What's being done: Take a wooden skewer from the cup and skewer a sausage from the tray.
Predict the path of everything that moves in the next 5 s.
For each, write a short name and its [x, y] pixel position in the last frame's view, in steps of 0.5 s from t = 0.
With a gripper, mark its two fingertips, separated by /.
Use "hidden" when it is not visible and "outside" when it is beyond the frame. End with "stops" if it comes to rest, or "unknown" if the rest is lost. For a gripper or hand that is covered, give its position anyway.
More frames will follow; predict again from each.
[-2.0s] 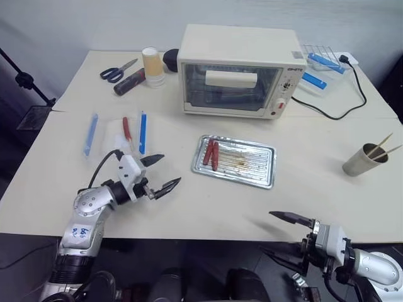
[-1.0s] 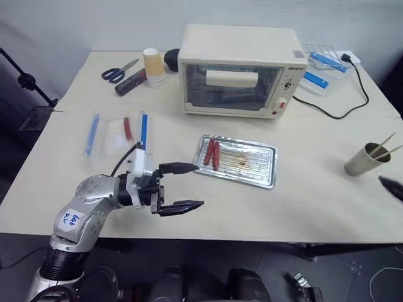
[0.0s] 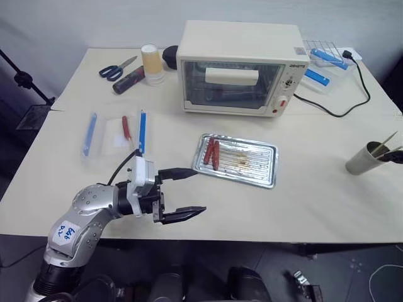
wooden skewer: [380, 156] [380, 156] [374, 152] [373, 151] [373, 151] [373, 151] [371, 150] [370, 149] [367, 131] [357, 87] [303, 84]
left gripper: [198, 172]/[207, 208] [198, 172]/[207, 207] [198, 172]/[207, 206] [197, 171]/[206, 206] [195, 171]/[205, 205] [193, 171]/[205, 204] [193, 170]/[205, 203] [193, 170]/[205, 203] [194, 160]/[207, 193] [191, 136]/[208, 167] [222, 100]/[246, 128]
right gripper: [377, 159]/[384, 155] [381, 152]/[385, 151] [388, 146]/[391, 145] [376, 142]/[383, 140] [366, 140]/[388, 133] [375, 138]/[394, 132] [379, 137]/[385, 135] [373, 138]/[377, 136] [372, 116]/[375, 115] [371, 64]/[374, 63] [316, 63]/[320, 60]

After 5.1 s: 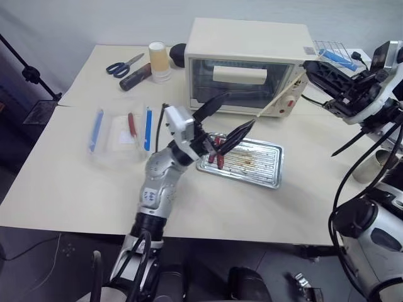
wooden skewer: [290, 85] [277, 89] [275, 89] [251, 106] [180, 144] [134, 158] [135, 155] [138, 154] [140, 153] [144, 154] [151, 168]
red sausage: [220, 154] [216, 154] [217, 154] [217, 154] [217, 154] [216, 154] [214, 154] [213, 152] [212, 151] [213, 150] [226, 154]
metal baking tray: [240, 160] [236, 159] [237, 160] [237, 160] [236, 159] [236, 159] [233, 159] [230, 160] [227, 161] [226, 161] [230, 161]
left gripper: [230, 93]/[256, 120] [246, 84]/[274, 111] [263, 96]/[265, 101] [242, 111]/[244, 115] [178, 142]/[180, 146] [136, 156]/[139, 159] [137, 154]/[139, 157] [139, 152]/[142, 155] [141, 150]/[144, 153] [145, 151]/[148, 155] [156, 163]/[158, 167]
right gripper: [303, 65]/[306, 62] [292, 69]/[295, 65] [284, 73]/[287, 70] [287, 101]/[286, 105] [273, 150]/[265, 167] [242, 155]/[232, 176] [219, 147]/[208, 160] [216, 146]/[207, 156] [212, 145]/[206, 153] [212, 146]/[208, 152] [220, 150]/[217, 157]

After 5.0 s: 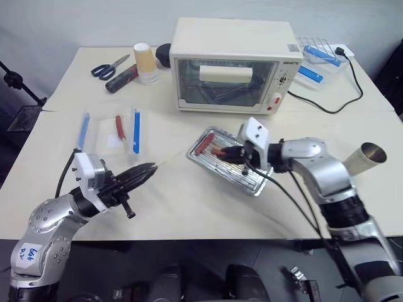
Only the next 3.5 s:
wooden skewer: [151, 168] [161, 193] [169, 191] [176, 189] [191, 188] [196, 186] [159, 181] [92, 130]
red sausage: [226, 154] [227, 176] [228, 179] [227, 181] [225, 184] [223, 183] [185, 172] [106, 106]
left gripper: [156, 163]/[158, 167] [167, 189]/[168, 194] [171, 188]/[172, 192] [176, 187]/[177, 191] [190, 186]/[191, 190] [195, 184]/[196, 188] [158, 180]/[160, 183] [89, 133]/[94, 134]
right gripper: [220, 150]/[217, 157] [220, 172]/[219, 181] [218, 176]/[218, 184] [217, 178]/[218, 186] [215, 181]/[215, 190] [220, 179]/[221, 191] [233, 171]/[236, 199] [255, 135]/[247, 172]

